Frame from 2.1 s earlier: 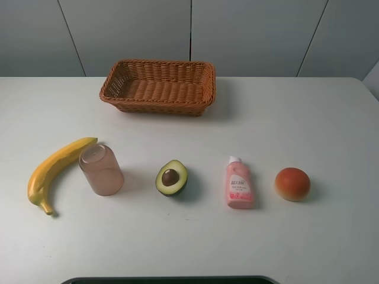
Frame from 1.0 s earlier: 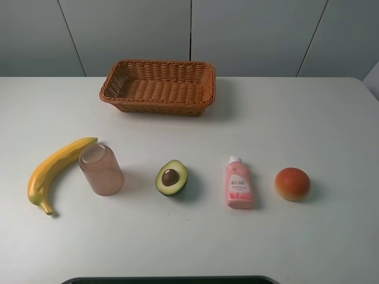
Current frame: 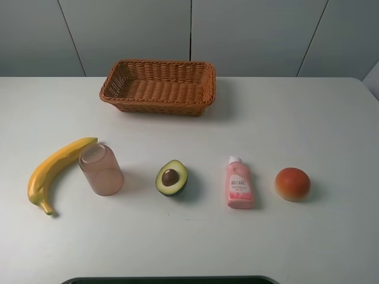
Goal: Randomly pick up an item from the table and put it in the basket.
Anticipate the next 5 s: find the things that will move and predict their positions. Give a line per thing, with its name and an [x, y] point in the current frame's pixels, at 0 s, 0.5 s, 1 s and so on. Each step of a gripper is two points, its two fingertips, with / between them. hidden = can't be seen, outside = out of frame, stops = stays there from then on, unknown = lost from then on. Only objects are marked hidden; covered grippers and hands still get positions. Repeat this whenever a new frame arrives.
halved avocado: [172, 178] [172, 178] [172, 178] [172, 178] [172, 178] [172, 178] [172, 178] [172, 178] [172, 178] [171, 172] [169, 120]
black robot gripper: outside outside outside [260, 78]/[266, 88] [179, 143]/[192, 147] [157, 170]/[199, 162] [149, 181]/[196, 173] [148, 188]/[195, 181] [153, 189]/[191, 183] [157, 182]/[187, 176] [155, 128]/[185, 123]

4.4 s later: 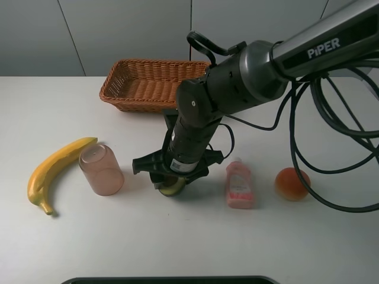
halved avocado: [172, 179] [170, 126] [168, 74] [167, 66] [168, 79] [170, 86] stops
black robot gripper: [157, 188]/[187, 183] [155, 134]/[185, 130] [154, 81]/[183, 77] [155, 71]/[181, 68] [156, 81]/[179, 79] [152, 83]/[182, 81] [158, 56]/[168, 62] outside outside outside outside

